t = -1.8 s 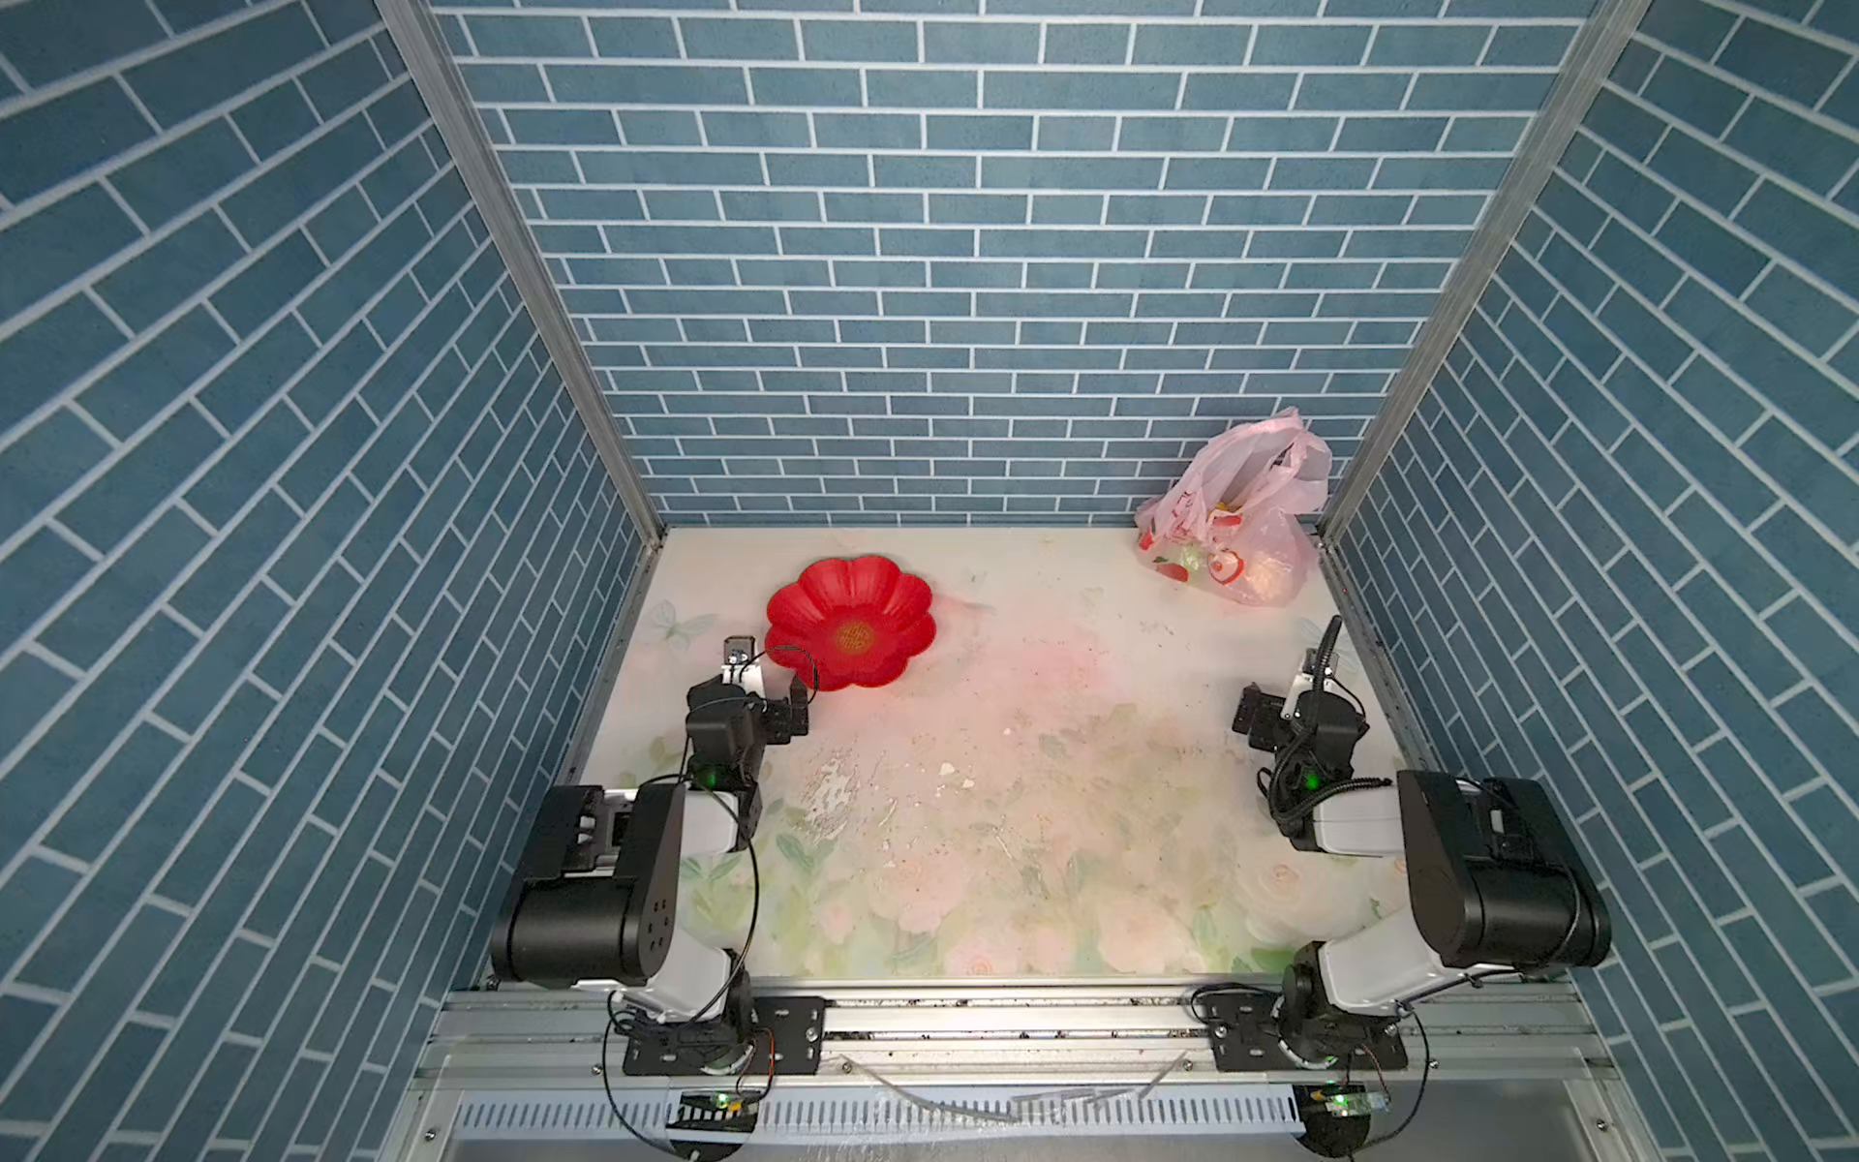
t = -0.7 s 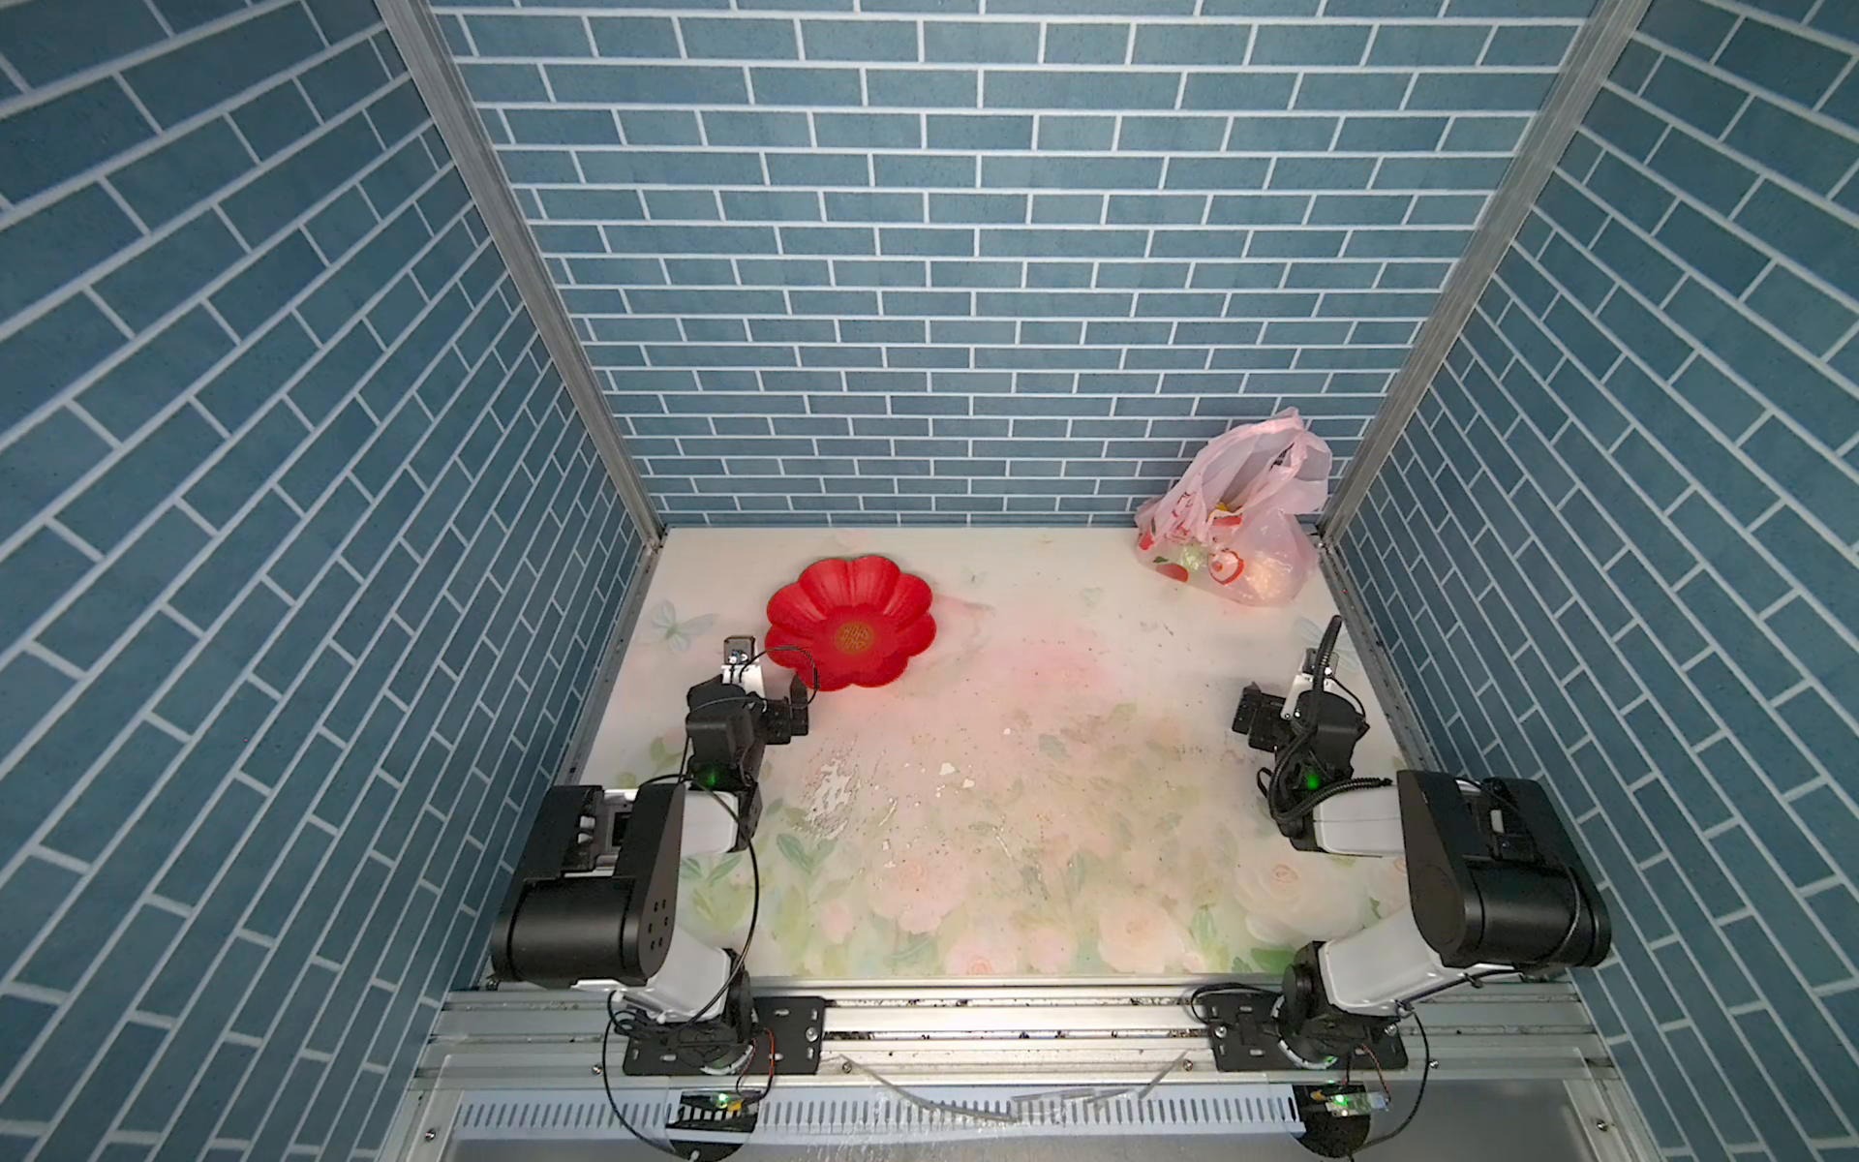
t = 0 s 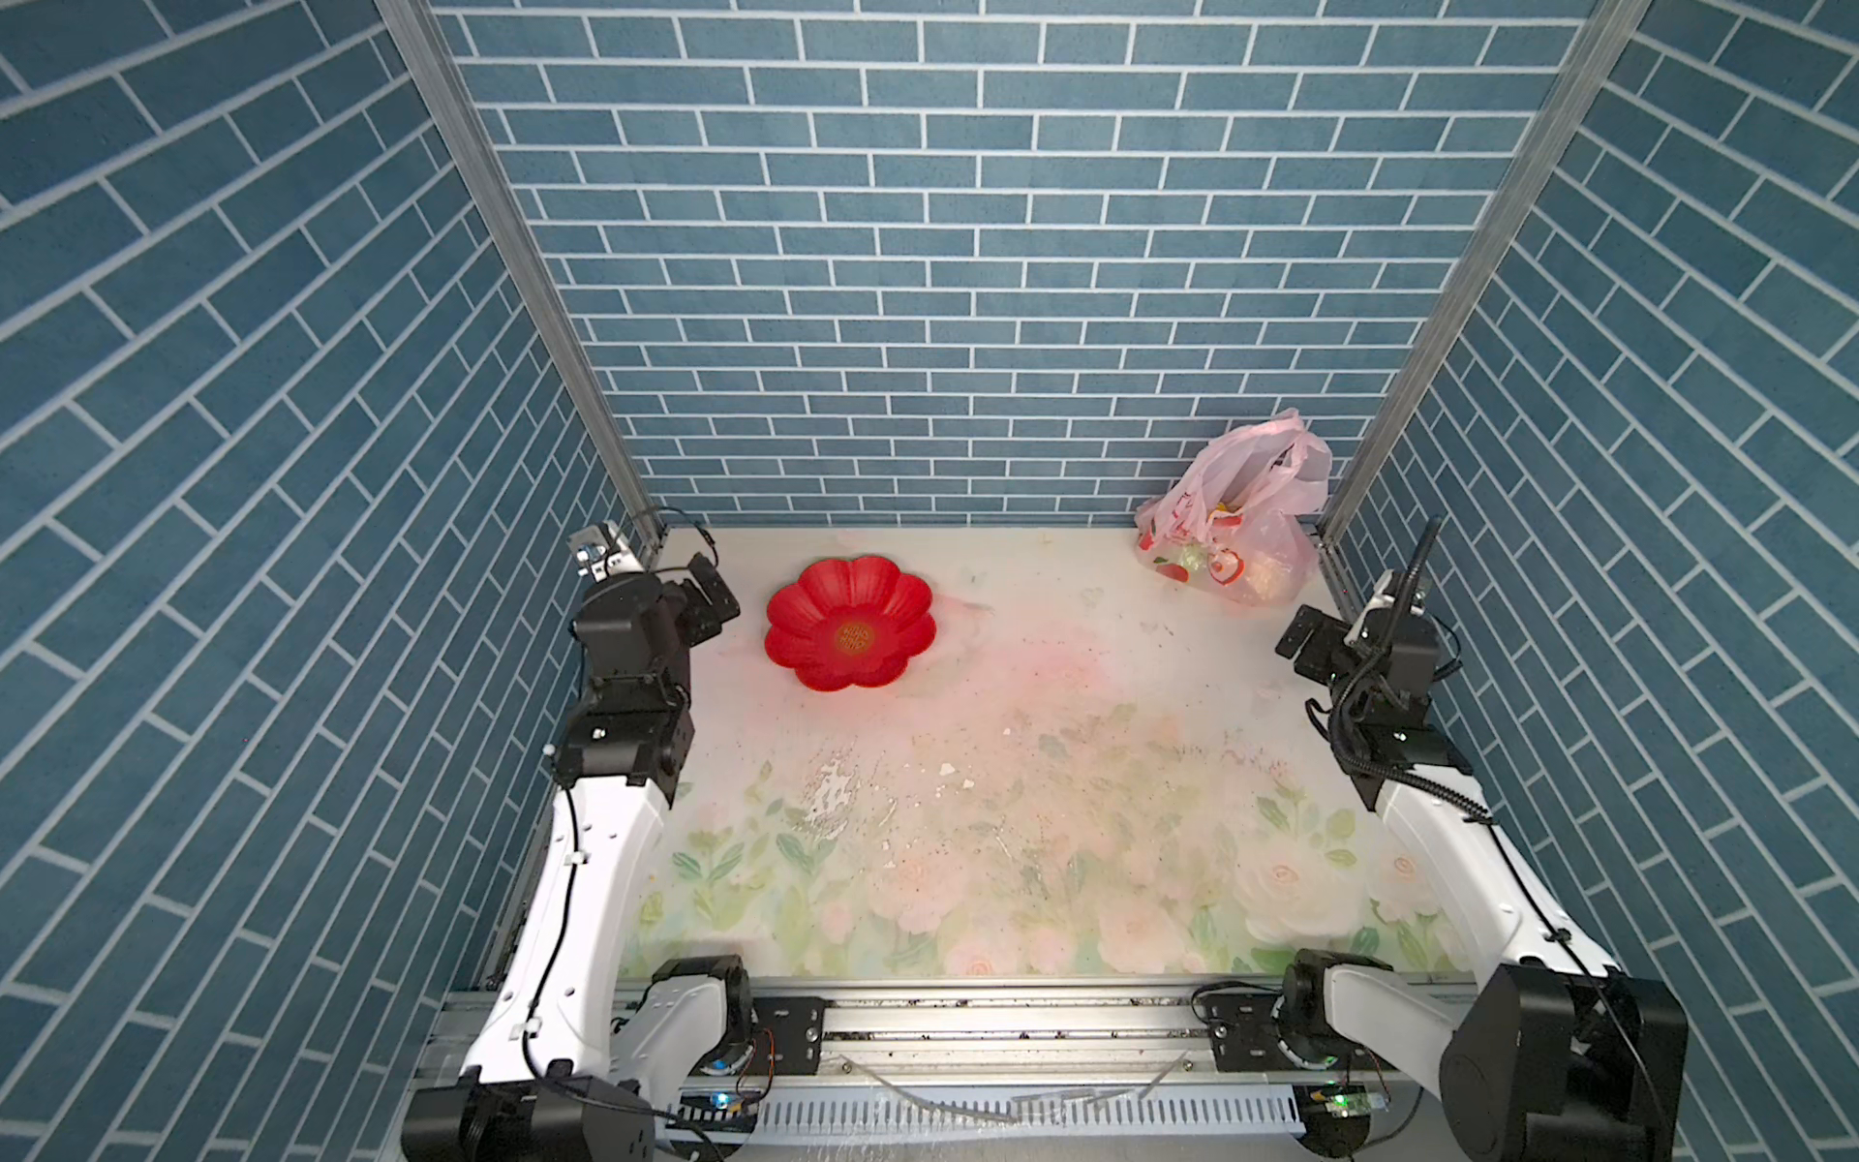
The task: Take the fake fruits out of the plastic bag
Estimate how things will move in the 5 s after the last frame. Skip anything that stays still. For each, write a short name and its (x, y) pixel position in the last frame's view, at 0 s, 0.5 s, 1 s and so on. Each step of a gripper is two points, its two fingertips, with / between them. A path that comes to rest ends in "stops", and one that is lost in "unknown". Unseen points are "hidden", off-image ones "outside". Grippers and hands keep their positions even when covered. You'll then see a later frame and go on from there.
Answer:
red flower-shaped bowl: (848, 622) (848, 622) (848, 622) (853, 629) (860, 638) (1009, 647) (1126, 720) (1137, 769) stops
robot's left gripper: (618, 595)/(699, 558) (690, 614)/(764, 587) (703, 625)/(775, 599) (705, 624)/(777, 598) (705, 625)/(777, 599) (710, 626)/(780, 599) (715, 624)/(784, 597) (718, 626)/(786, 599) (725, 629)/(792, 602) stops
robot's right gripper: (1302, 612)/(1376, 644) (1108, 625)/(1157, 640) (949, 619)/(990, 630) (913, 630)/(946, 640) (913, 640)/(914, 640) (1078, 662)/(1079, 663) (1219, 783)/(1220, 784) (1212, 809)/(1214, 812) (1218, 800)/(1250, 824) (1215, 641)/(1254, 656) (1157, 515)/(1206, 525)

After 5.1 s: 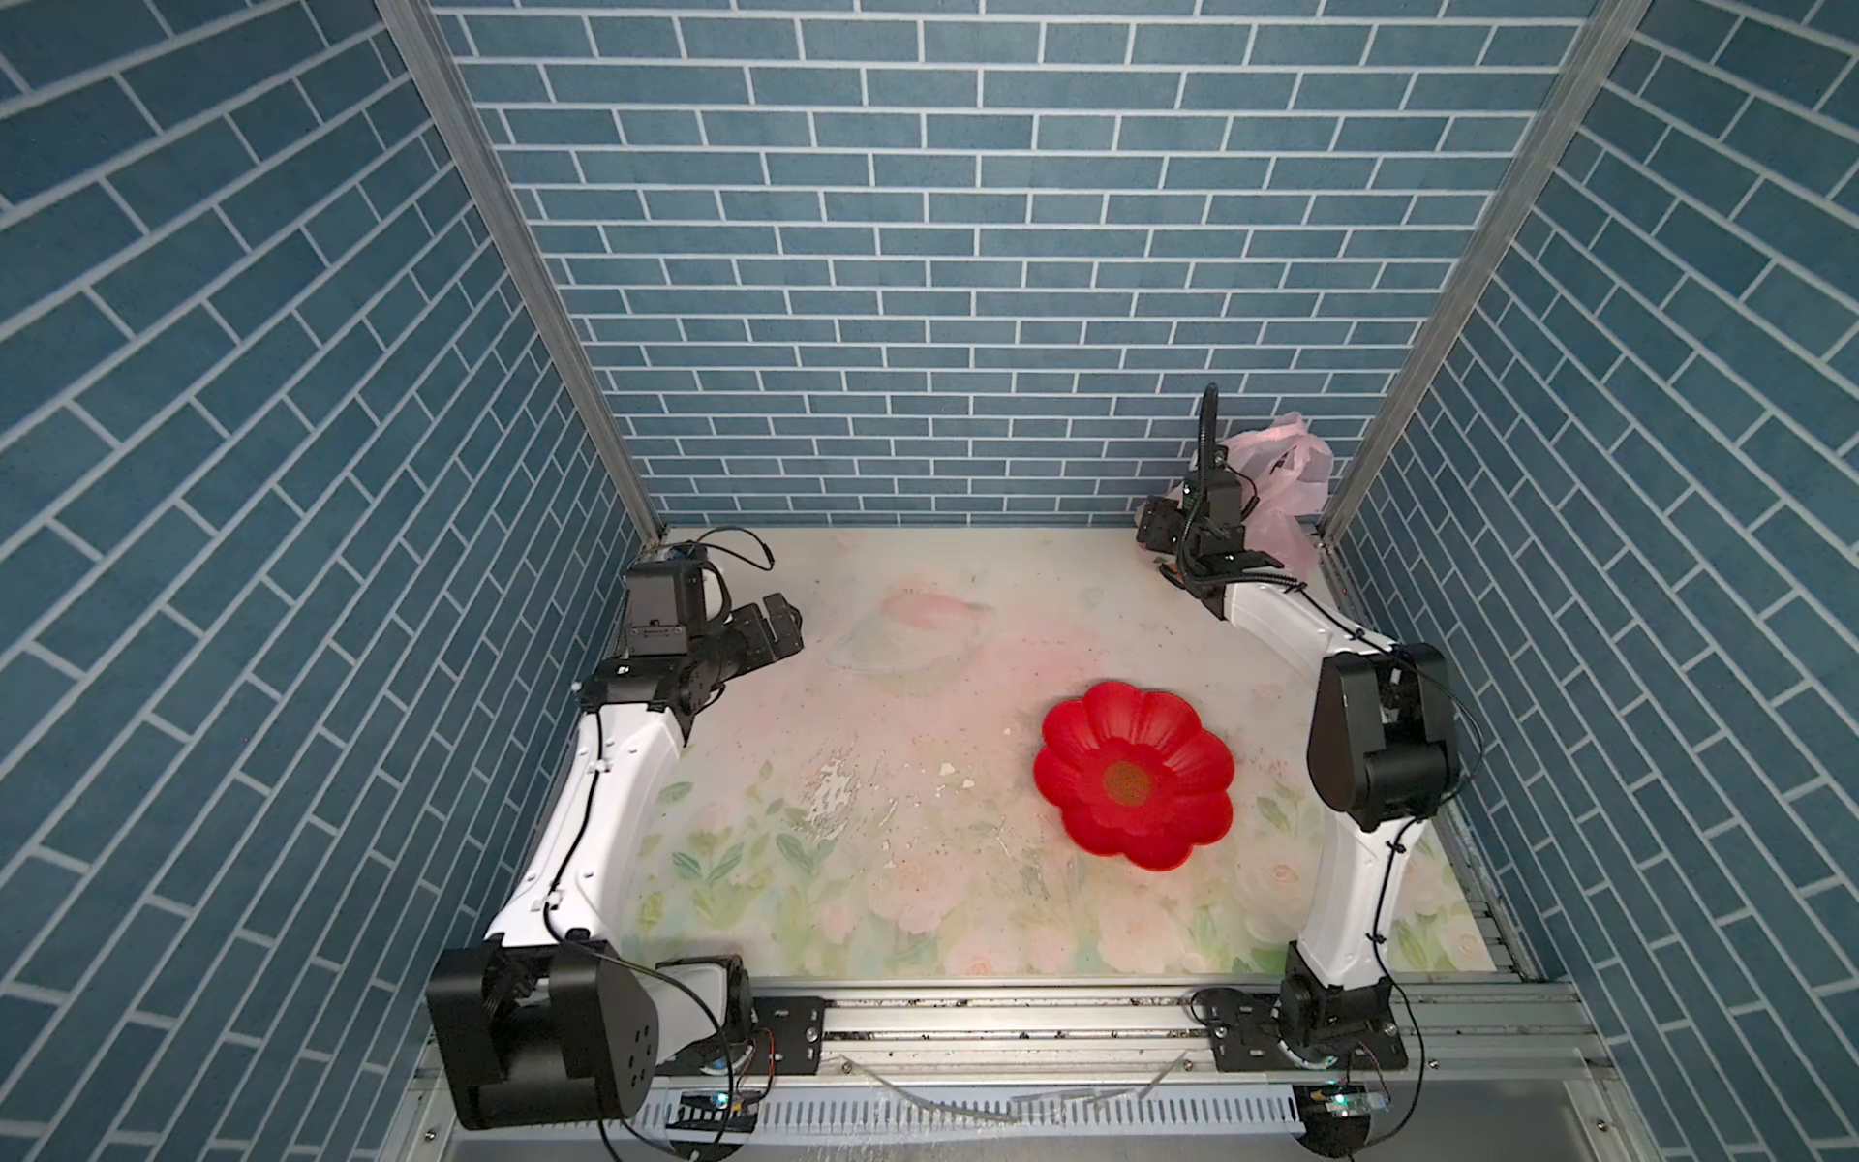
pink plastic bag: (1237, 517) (1237, 512) (1237, 511) (1237, 513) (1237, 510) (1195, 515) (1064, 542) (927, 609) (927, 631) stops
robot's left gripper: (732, 641)/(798, 615) (733, 643)/(799, 617) (735, 647)/(801, 622) (735, 645)/(801, 620) (739, 652)/(805, 628) (734, 641)/(801, 616) (714, 638)/(784, 606) (670, 644)/(747, 606) (698, 605)/(773, 570) (839, 602)/(877, 599) (857, 617)/(920, 625)
robot's right gripper: (1152, 506)/(1202, 515) (1152, 469)/(1201, 476) (1159, 465)/(1211, 469) (1181, 456)/(1235, 461) (1193, 469)/(1209, 471) (1135, 481)/(1135, 481) (959, 539)/(959, 538) (841, 609)/(848, 605) (906, 620)/(943, 596) (986, 620)/(992, 618) (1041, 609)/(1047, 608)

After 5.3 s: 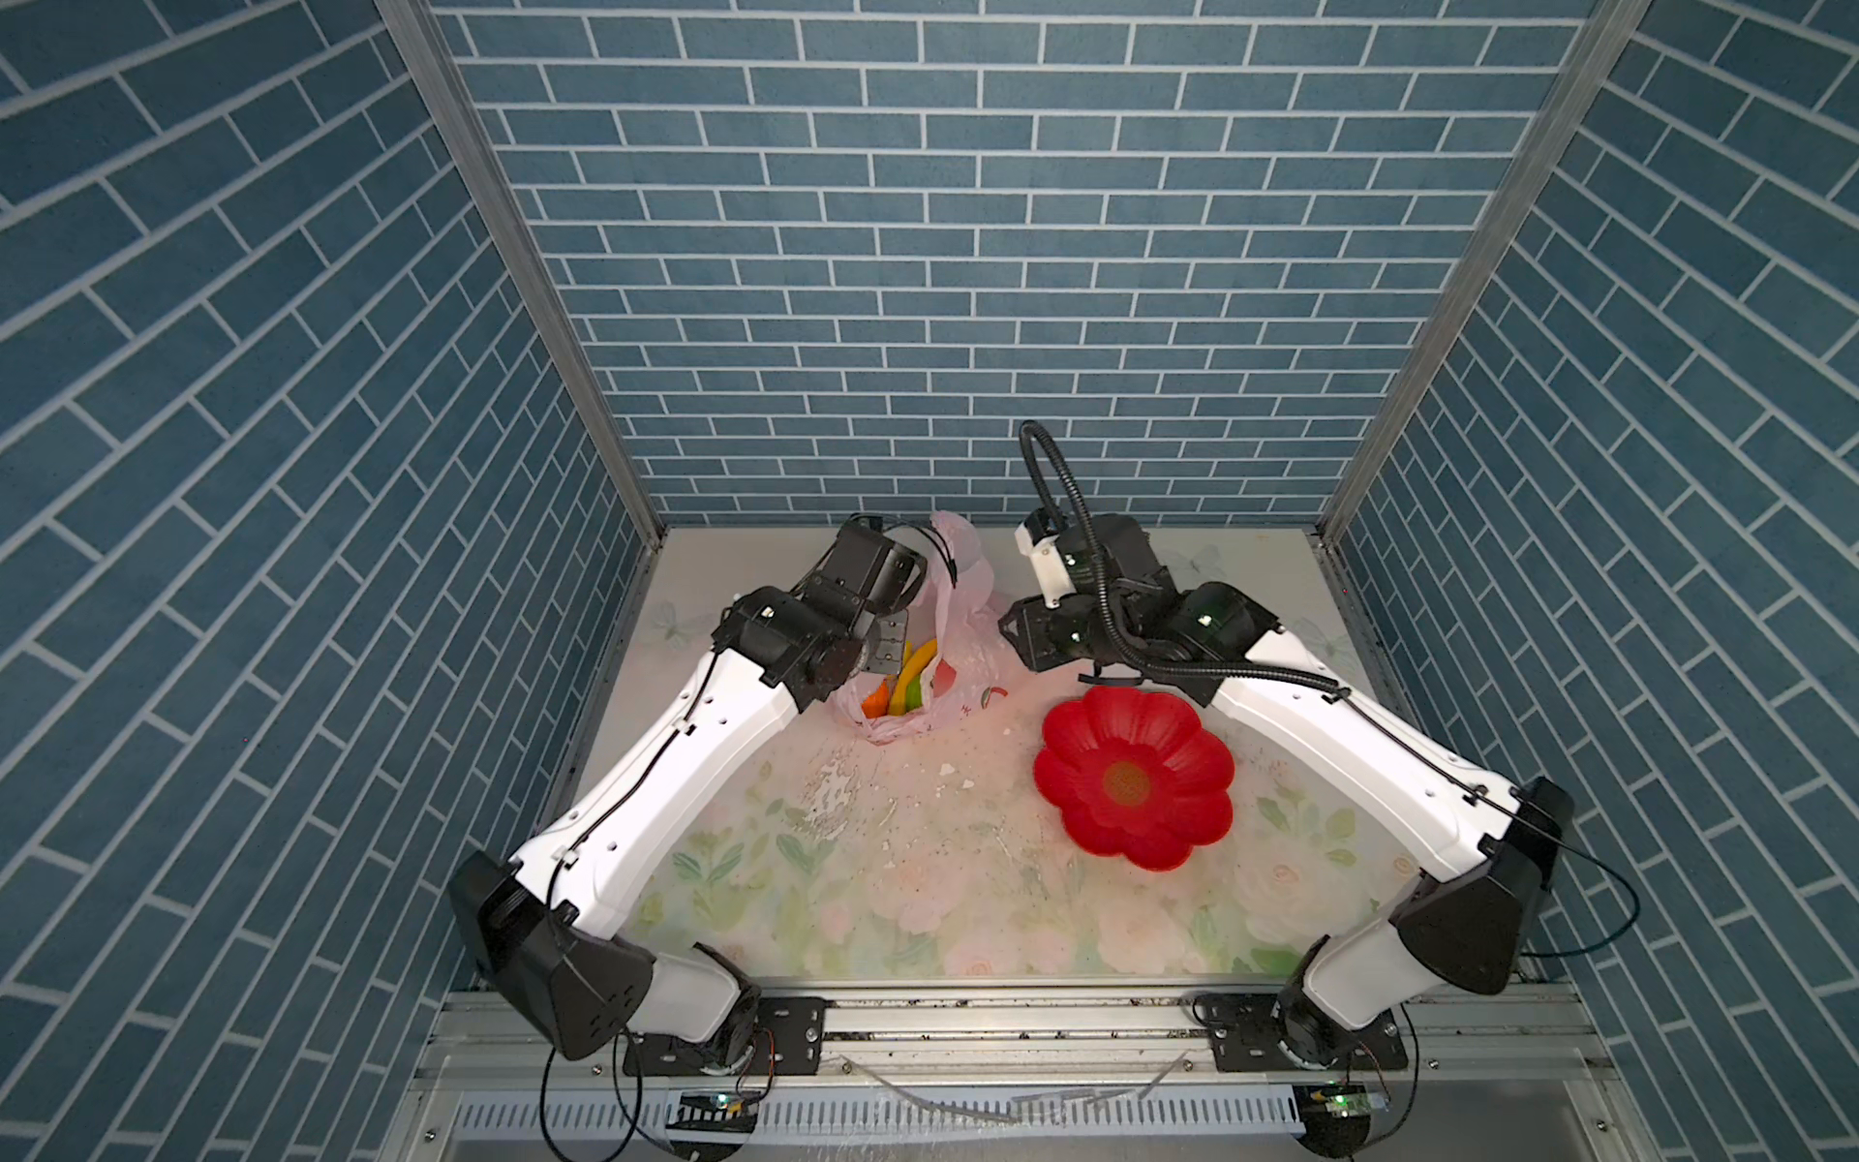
pink plastic bag: (927, 642) (924, 657) (924, 647) (924, 643) (915, 633) (874, 666) (870, 715) (894, 746) stops
yellow fake banana: (912, 674) (918, 665) (920, 665) (923, 661) hidden hidden hidden (860, 755) stops
green fake fruit: (912, 697) hidden (915, 688) (917, 685) hidden hidden hidden (869, 764) hidden hidden hidden
robot's left gripper: (863, 625)/(864, 625) (812, 628)/(813, 628) (822, 624)/(823, 624) (817, 622)/(817, 622) (812, 619)/(812, 619) (718, 546)/(719, 546) (746, 687)/(746, 687) (735, 776)/(790, 747) (746, 705)/(807, 678) (763, 587)/(804, 573) (933, 669)/(944, 667)
robot's right gripper: (1002, 626)/(1029, 618) (915, 591)/(962, 581) (953, 605)/(1001, 594) (987, 594)/(1040, 588) (975, 576)/(998, 575) (974, 521)/(975, 521) (994, 640)/(995, 640) (993, 680)/(994, 680) (986, 657)/(987, 657) (979, 648)/(980, 647) (985, 662)/(986, 662)

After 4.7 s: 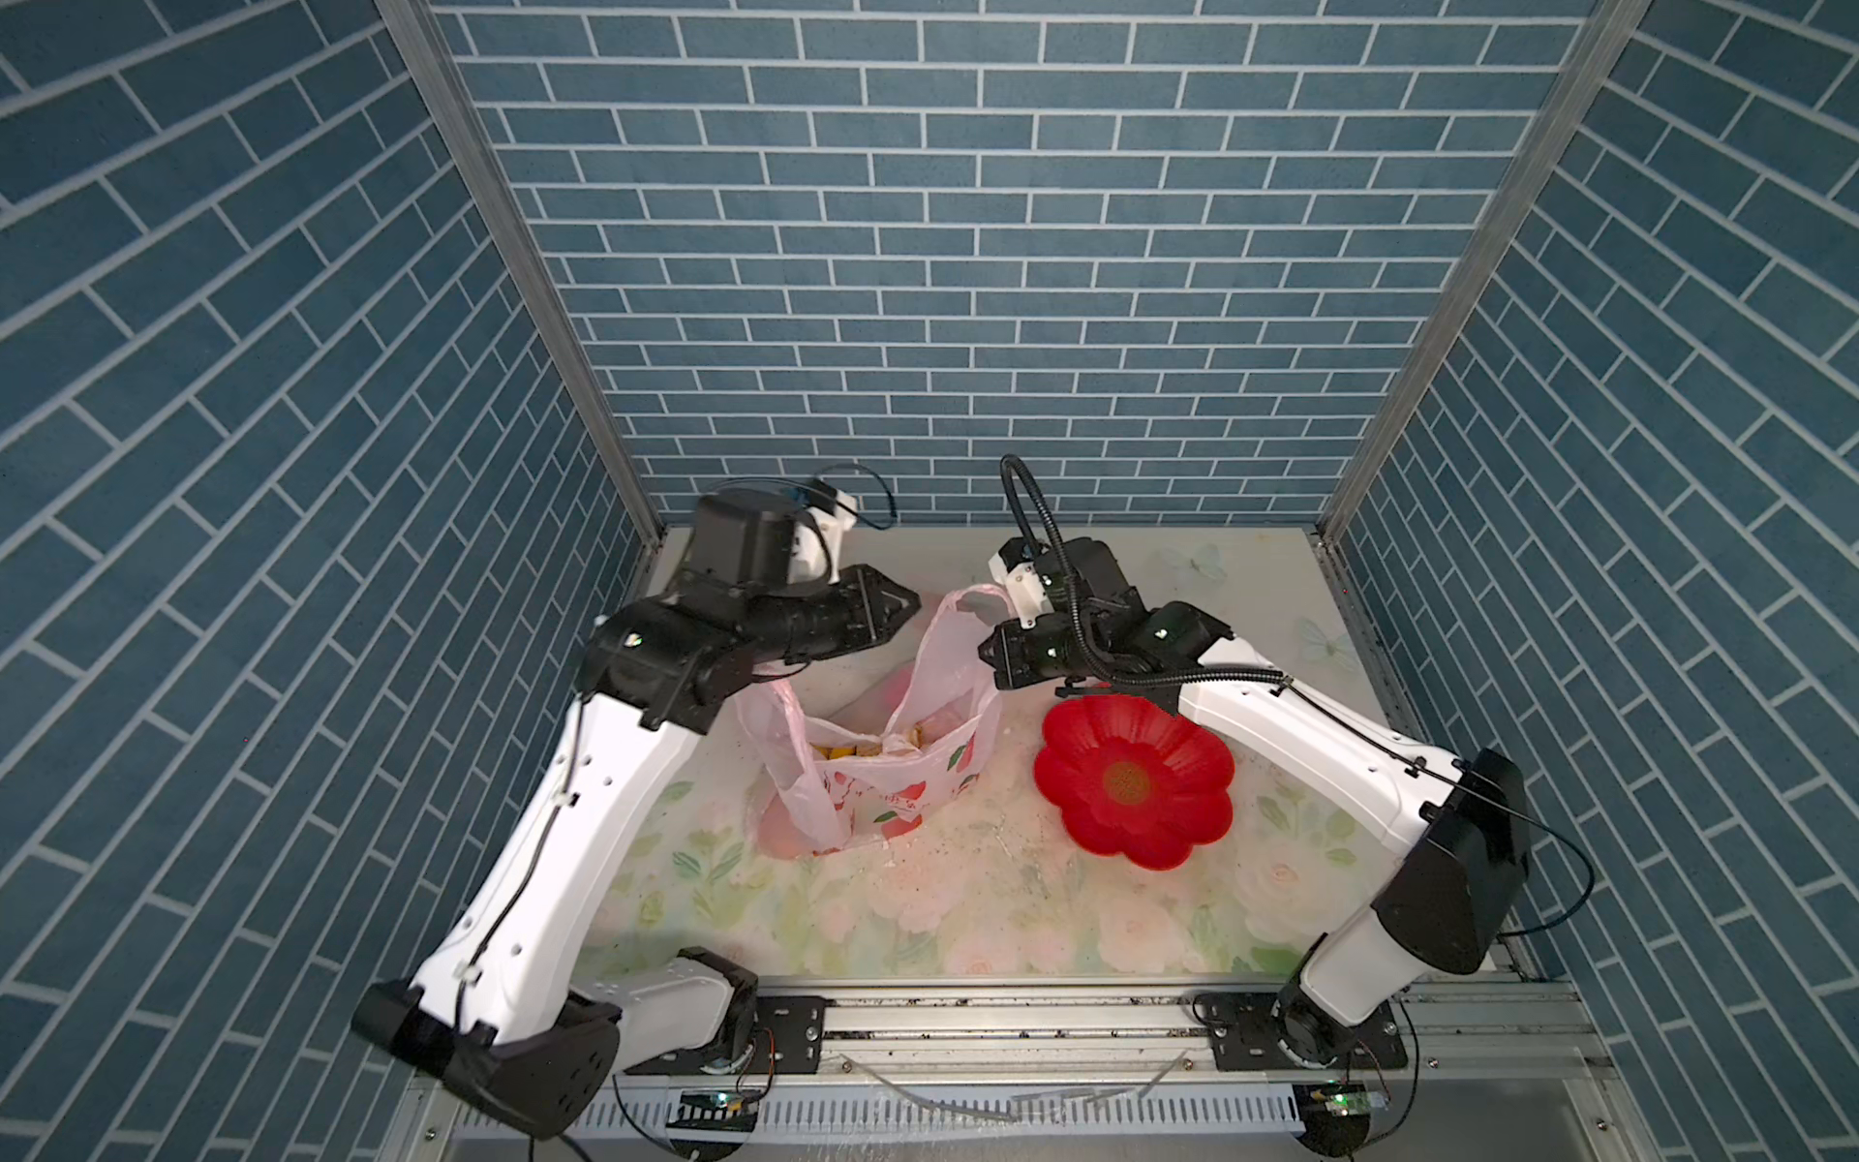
robot's left gripper: (899, 605)/(914, 600) (929, 708)/(941, 706) (900, 722)/(909, 721) (827, 690)/(834, 689) (826, 675)/(835, 673) (827, 664)/(850, 659) (825, 692)/(852, 685) (818, 798)/(840, 789) (831, 861)/(849, 854) (830, 895)/(845, 889) (822, 828)/(856, 814)
robot's right gripper: (980, 653)/(981, 653) (995, 672)/(995, 671) (1013, 702)/(1013, 702) (1028, 735)/(1028, 735) (1009, 734)/(1018, 734) (1044, 726)/(1078, 721) (1016, 631)/(1024, 628) (902, 724)/(903, 724) (894, 745)/(895, 745) (925, 691)/(926, 691) (927, 694)/(927, 694)

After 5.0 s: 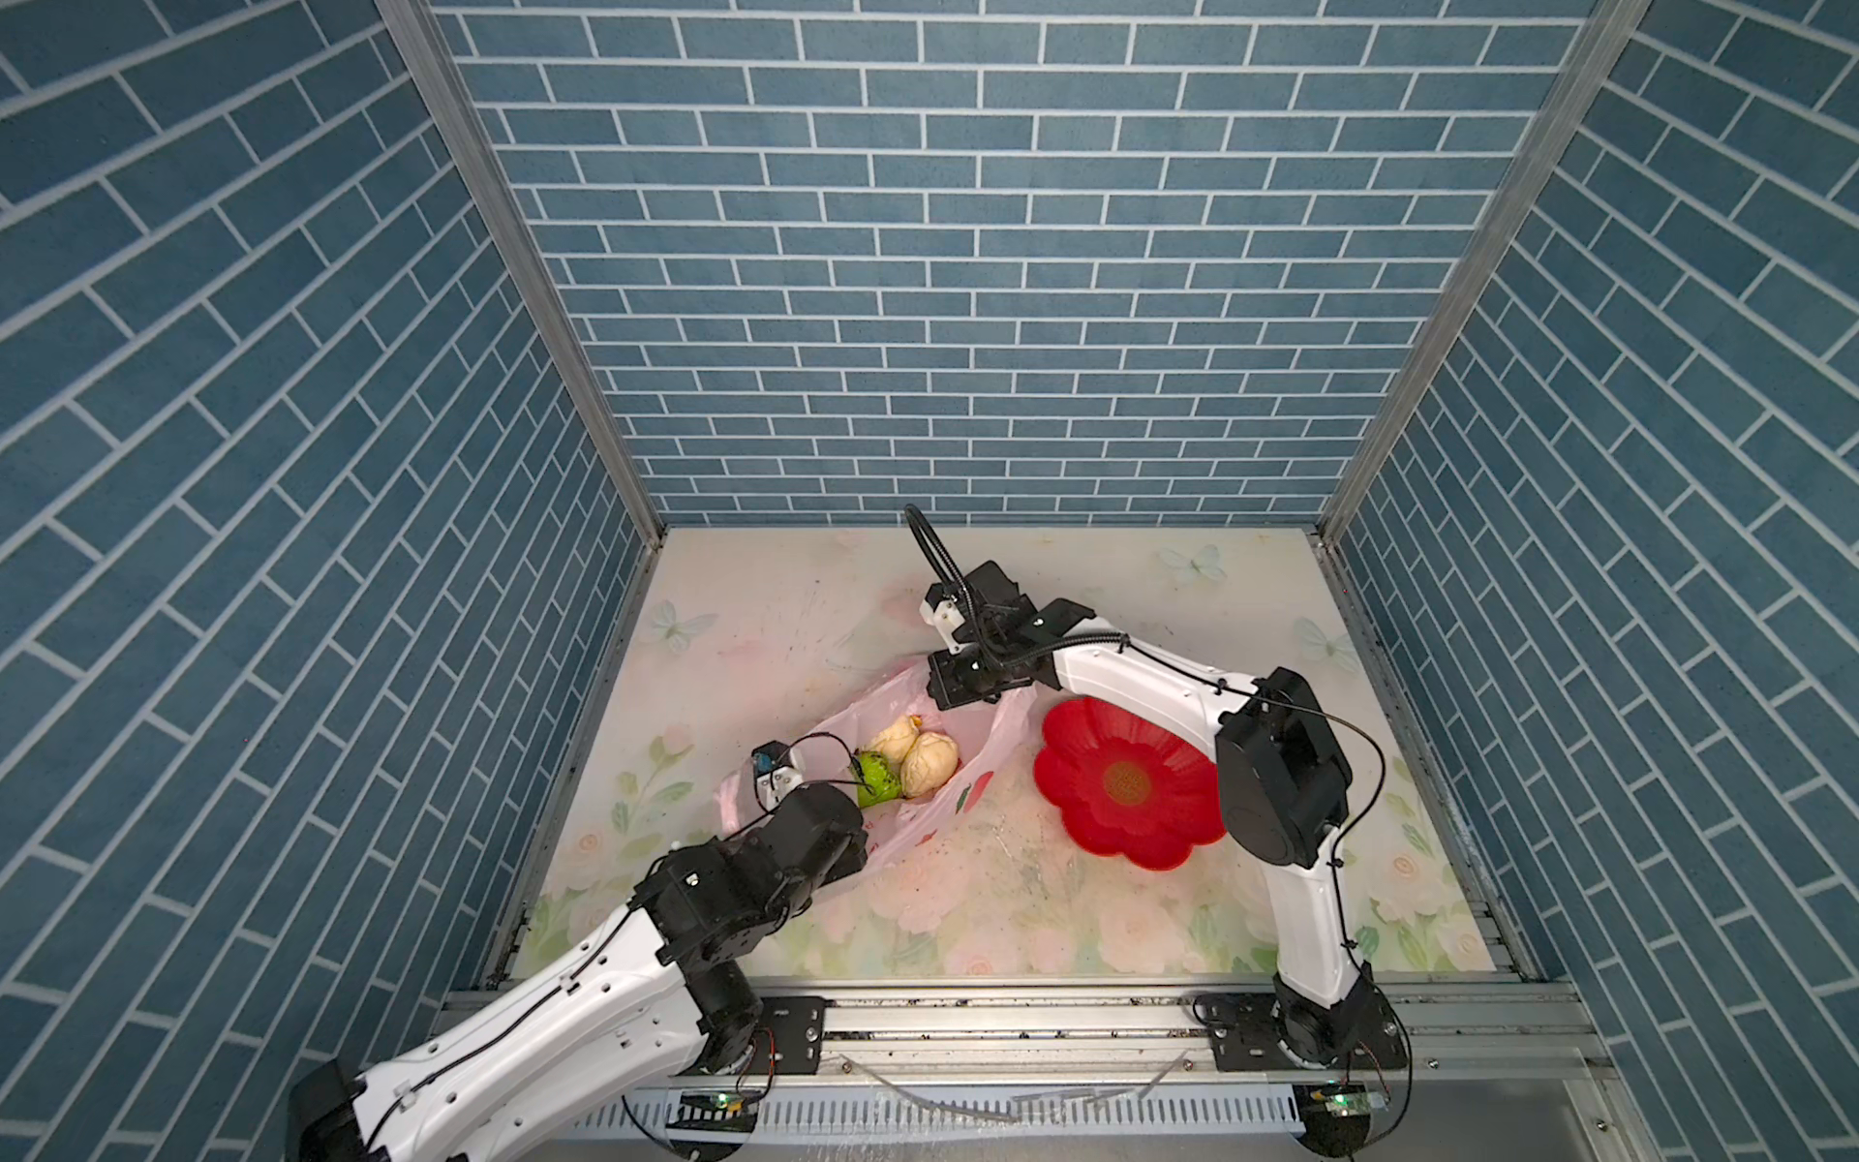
pink plastic bag: (877, 773) (882, 777) (890, 799) (877, 796) (862, 789) (885, 794) (917, 791) stops
yellow fake banana: hidden hidden hidden hidden hidden hidden (944, 779) (932, 799) hidden hidden (909, 813)
robot's left gripper: (825, 833)/(858, 820) (771, 835)/(825, 817) (762, 823)/(817, 803) (754, 821)/(813, 796) (761, 826)/(820, 801) (760, 824)/(820, 801) (763, 812)/(825, 790) (759, 807)/(824, 784) (738, 782)/(808, 759) (760, 768)/(829, 747) (769, 758)/(843, 735)
robot's right gripper: (928, 693)/(928, 693) (908, 758)/(909, 758) (964, 877)/(965, 876) (979, 864)/(983, 861) (927, 783)/(948, 770) (980, 838)/(994, 829) (995, 825)/(1014, 810) (965, 814)/(984, 797) (933, 781)/(954, 763) (894, 809)/(906, 786) (883, 768)/(898, 746)

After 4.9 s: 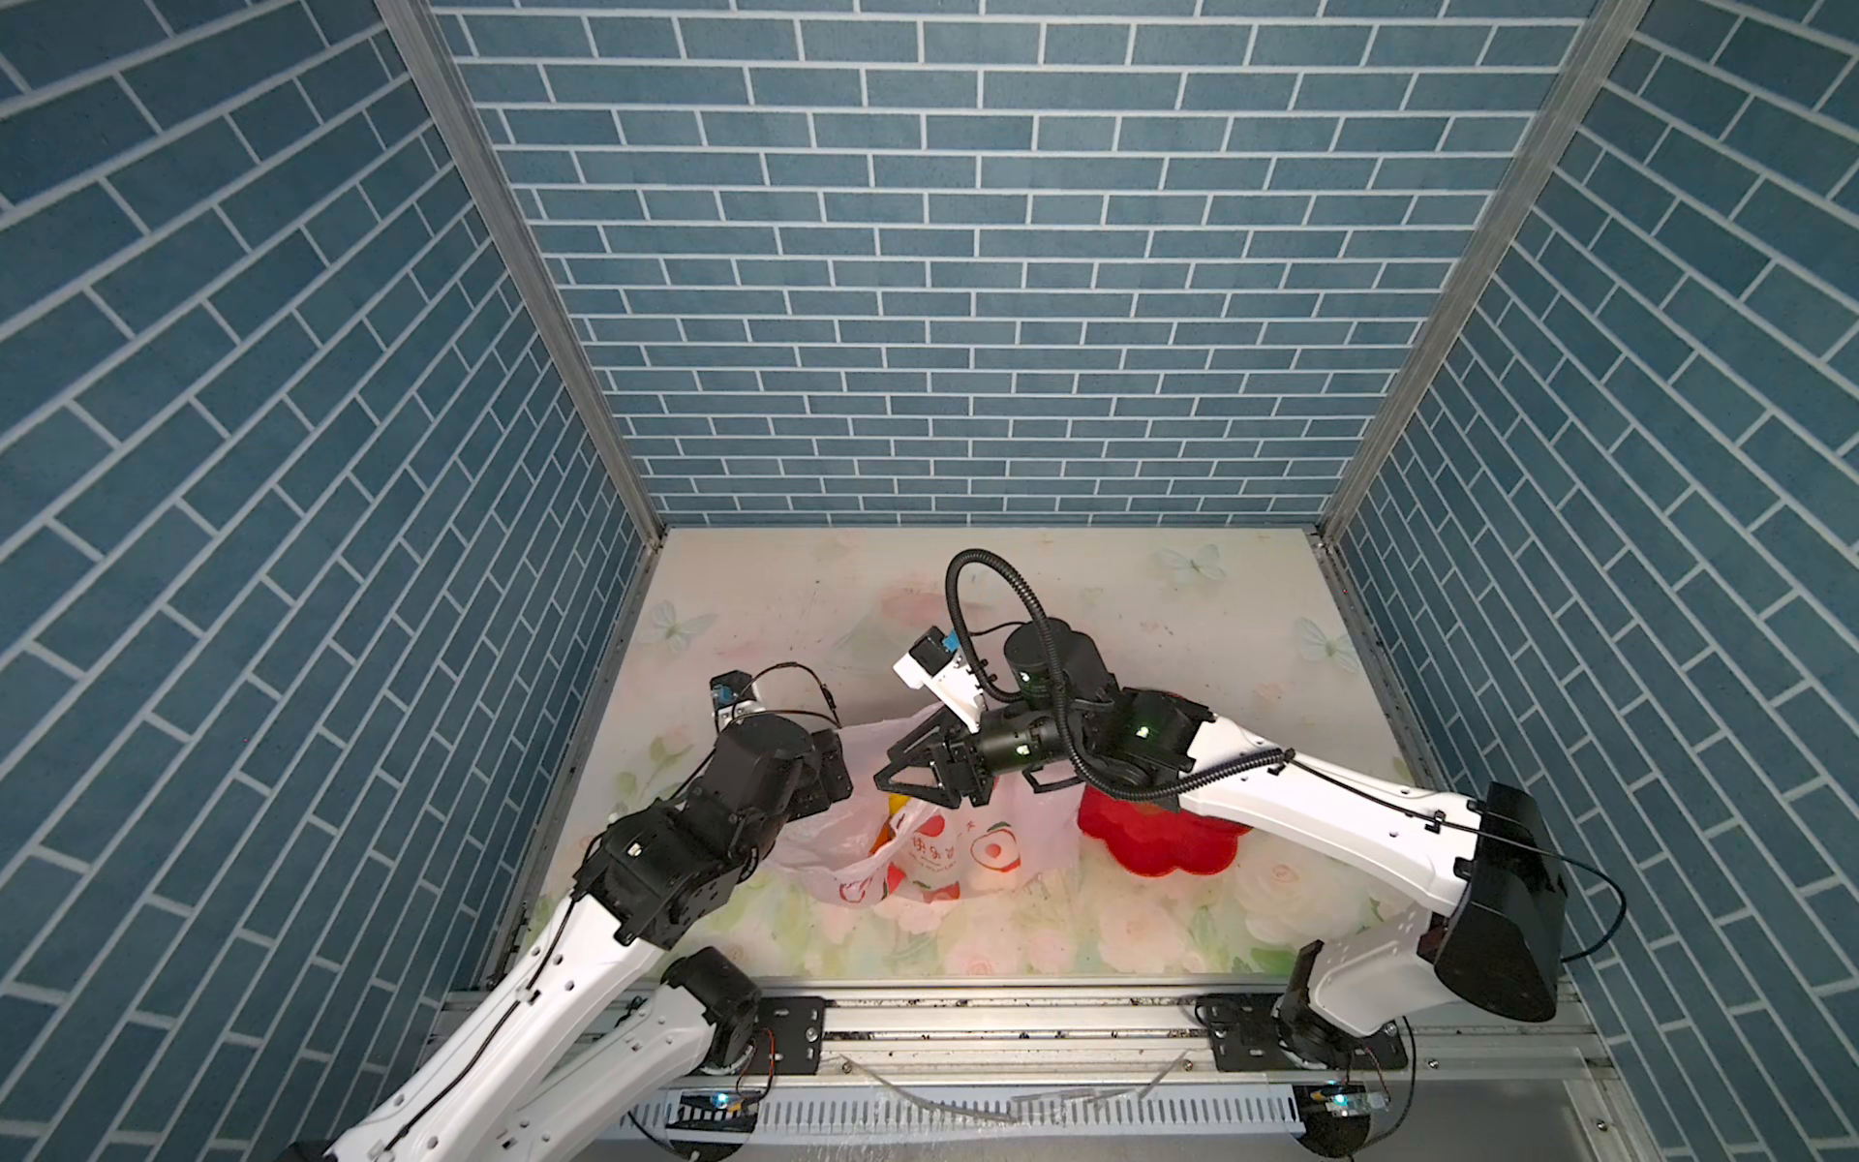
pink plastic bag: (929, 796) (933, 800) (927, 802) (919, 802) (918, 802) (925, 797) (932, 758) (848, 691) (851, 709) (854, 726) (854, 729)
yellow fake banana: (906, 813) (918, 813) (924, 810) (924, 813) (924, 813) (924, 813) (964, 790) (866, 712) (857, 694) (822, 706) (810, 729)
beige round fake fruit: hidden hidden (967, 813) (967, 813) (967, 813) (967, 813) (967, 805) (874, 738) hidden hidden hidden
robot's left gripper: (763, 764)/(836, 741) (784, 719)/(858, 701) (844, 736)/(908, 716) (785, 709)/(860, 702) (731, 778)/(822, 787) (783, 775)/(784, 775) (768, 621)/(768, 621) (741, 517)/(741, 517) (758, 662)/(758, 662) (757, 707)/(757, 707) (754, 738)/(754, 737)
robot's right gripper: (878, 779)/(890, 756) (909, 727)/(928, 712) (920, 746)/(940, 730) (930, 751)/(951, 736) (934, 750)/(955, 734) (936, 749)/(956, 733) (919, 654)/(942, 640) (915, 553)/(936, 542) (868, 598)/(888, 579) (821, 645)/(843, 622) (790, 748)/(810, 729)

